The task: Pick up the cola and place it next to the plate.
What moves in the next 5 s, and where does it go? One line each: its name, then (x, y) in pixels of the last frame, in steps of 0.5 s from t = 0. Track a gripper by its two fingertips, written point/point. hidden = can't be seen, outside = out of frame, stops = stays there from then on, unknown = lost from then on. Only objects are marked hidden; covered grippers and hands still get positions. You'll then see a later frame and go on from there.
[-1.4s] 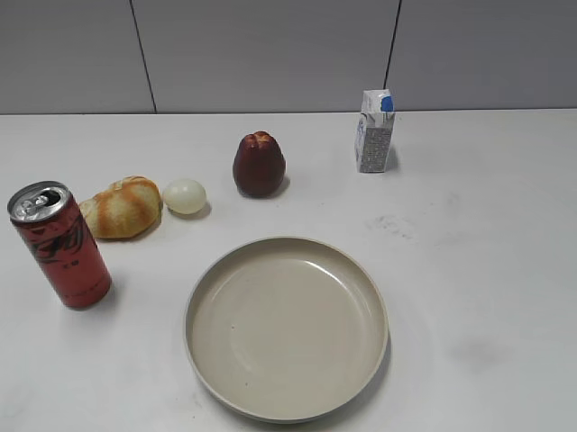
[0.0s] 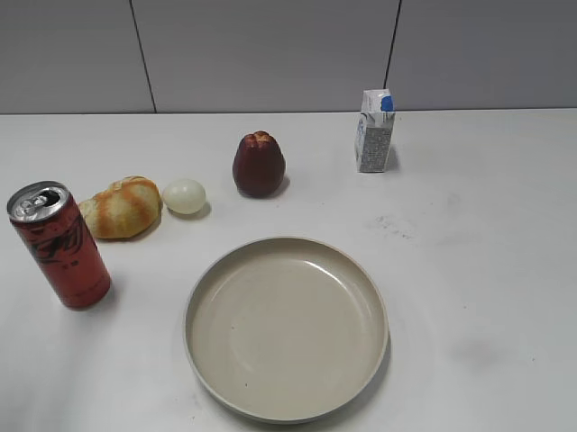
red cola can: (61, 246) (61, 246) (60, 248) (104, 236) (177, 213) (250, 190) (267, 184) stops
black robot gripper: outside (77, 200)/(14, 183) (76, 217)/(16, 200) (120, 216)/(64, 199) (195, 193)/(142, 177) (269, 171)/(221, 156) (286, 110)/(232, 98) (288, 65)/(229, 55) outside outside outside

